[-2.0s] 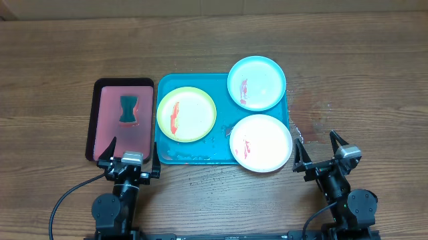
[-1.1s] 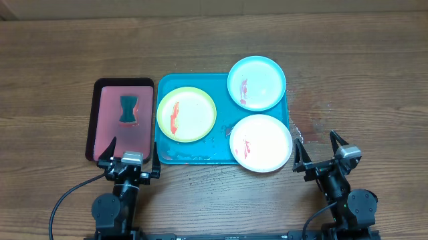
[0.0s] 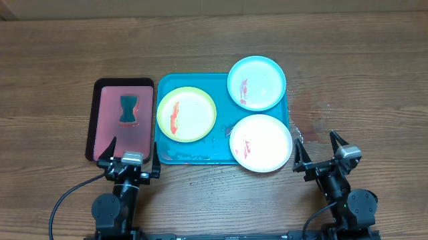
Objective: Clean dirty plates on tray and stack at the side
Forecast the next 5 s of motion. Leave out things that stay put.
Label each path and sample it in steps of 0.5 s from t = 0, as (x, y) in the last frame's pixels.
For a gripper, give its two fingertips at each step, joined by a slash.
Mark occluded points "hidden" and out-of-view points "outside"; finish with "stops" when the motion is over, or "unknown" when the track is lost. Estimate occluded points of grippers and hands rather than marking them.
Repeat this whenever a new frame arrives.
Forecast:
robot's left gripper: (117, 138)/(154, 142) (117, 139)/(154, 143) (107, 133)/(147, 137) (107, 102)/(146, 106) (120, 92)/(154, 90) (95, 98)/(131, 90) (100, 102)/(131, 95) (101, 99)/(130, 94) (112, 97)/(130, 96) (126, 111)/(134, 110) (130, 110)/(130, 110)
robot's right gripper: (296, 139)/(330, 133) (296, 140)/(330, 133) (301, 135)/(336, 129) (301, 102)/(338, 101) (270, 73)/(299, 72) (232, 85)/(246, 86) (218, 102)/(228, 102) (216, 114)/(219, 114) stops

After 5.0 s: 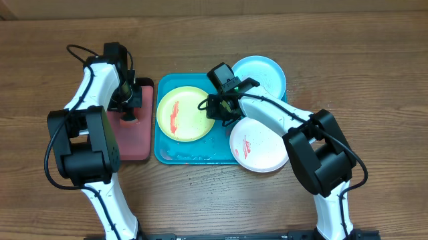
green and pink sponge: (129, 109) (129, 107) (127, 96) (163, 92) (180, 108) (192, 115) (188, 98) (205, 116) (195, 121) (195, 122) (178, 93)
yellow plate: (186, 114) (186, 114) (186, 113) (195, 105) stops
robot's left gripper: (130, 110)/(130, 110) (131, 110)/(131, 110) (127, 93)/(127, 93) (165, 91)/(165, 91) (177, 100)/(177, 100) (197, 120)/(197, 120) (182, 96)/(182, 96) (212, 106)/(212, 106) (175, 99)/(175, 99) (197, 122)/(197, 122) (176, 90)/(176, 90)
robot's right gripper: (217, 113)/(217, 113) (217, 113)/(217, 113) (217, 113)/(217, 113) (225, 108)/(225, 108) (225, 109)/(225, 109) (226, 110)/(226, 110) (226, 112)/(226, 112) stops

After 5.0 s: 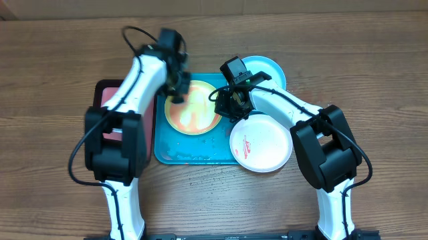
green and pink sponge: (178, 93) (137, 77) (123, 76) (121, 76) (122, 76) (125, 76) (128, 75) (142, 73) (156, 71) stops
yellow plate: (193, 107) (201, 103) (200, 95) (206, 91) (206, 91) (205, 91) (205, 90) (258, 96) (311, 103) (322, 105) (322, 105)
robot's left gripper: (176, 90)/(176, 90) (135, 74)/(135, 74) (119, 73)/(119, 73) (118, 72)/(119, 72) (118, 72)/(119, 72) (119, 71)/(119, 71) (127, 70)/(127, 70) (156, 64)/(156, 64) stops
robot's right gripper: (224, 113)/(224, 113) (231, 105)/(231, 105) (228, 100)/(228, 100) (232, 97)/(232, 97) (227, 97)/(227, 97) (218, 105)/(218, 105) (241, 89)/(241, 89) (339, 79)/(339, 79) (347, 120)/(347, 120) (333, 104)/(349, 116) (291, 125)/(303, 128)

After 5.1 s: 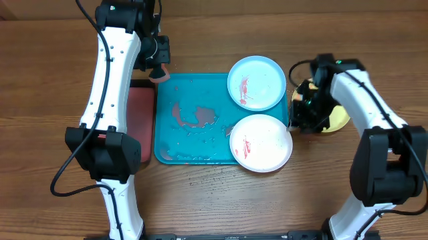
green and pink sponge: (159, 71) (159, 71) (159, 71) (151, 70) (141, 72) (148, 81) (165, 94) (177, 105) (177, 108) (177, 112) (188, 107)
white plate: (261, 143) (261, 142) (261, 140) (238, 129) (202, 116) (196, 123) (194, 124) (194, 122) (193, 117) (192, 111) (191, 113)
robot's left gripper: (158, 65)/(158, 65) (158, 65)/(158, 65) (158, 65)/(158, 65) (155, 68)/(155, 68) (138, 68)/(139, 68) (146, 78)/(146, 78) (174, 93)/(175, 93) (177, 100)/(178, 100) (174, 108)/(174, 108) (181, 113)/(182, 113) (184, 97)/(184, 97)
robot's right gripper: (289, 131)/(299, 134) (291, 140)/(295, 140) (291, 142)/(291, 142) (273, 128)/(274, 128) (228, 116)/(228, 116) (219, 121)/(229, 120) (221, 122)/(227, 123) (222, 122)/(222, 122) stops

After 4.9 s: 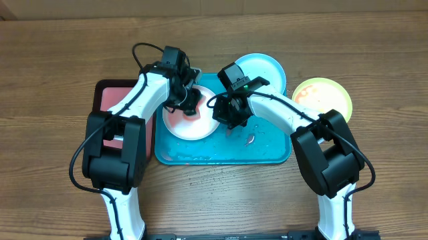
green and pink sponge: (191, 105) (175, 113) (195, 106) (176, 114) (187, 124) (178, 125) (175, 124) (188, 113) (171, 85) (164, 75) (164, 75)
white plate: (191, 112) (189, 119) (189, 117) (188, 120) (189, 121) (188, 121) (189, 121) (192, 119) (195, 120) (207, 112) (222, 98)
robot's left gripper: (191, 103)/(191, 103) (176, 115)/(176, 115) (197, 105)/(197, 105) (169, 118)/(169, 118) (199, 116)/(199, 116) (170, 111)/(170, 111) (173, 125)/(173, 125) (200, 116)/(200, 116) (178, 73)/(178, 73) (162, 72)/(162, 72) (162, 72)/(162, 72)
robot's right gripper: (222, 120)/(222, 120) (220, 122)/(220, 122) (220, 123)/(220, 123) (219, 123)/(219, 123) (220, 123)/(220, 123) (220, 122)/(220, 122) (219, 124)/(219, 124) (221, 123)/(221, 123) (222, 125)/(222, 125) (242, 107)/(242, 107) (252, 102)/(252, 102)

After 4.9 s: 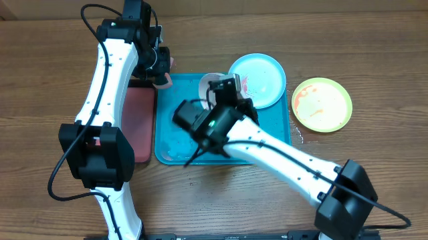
white plate: (221, 99) (222, 94) (224, 92) (226, 98) (230, 100) (265, 87) (302, 80) (334, 96) (322, 104) stops
robot's right gripper: (250, 103)/(250, 103) (247, 98)/(247, 98) (248, 97)/(248, 97) (252, 108)/(252, 108) (250, 114)/(250, 114) (257, 109)/(257, 109) (343, 93)/(343, 93) (356, 117)/(356, 117) (323, 99)/(332, 107) (276, 90)/(282, 93) (276, 100)/(282, 104)

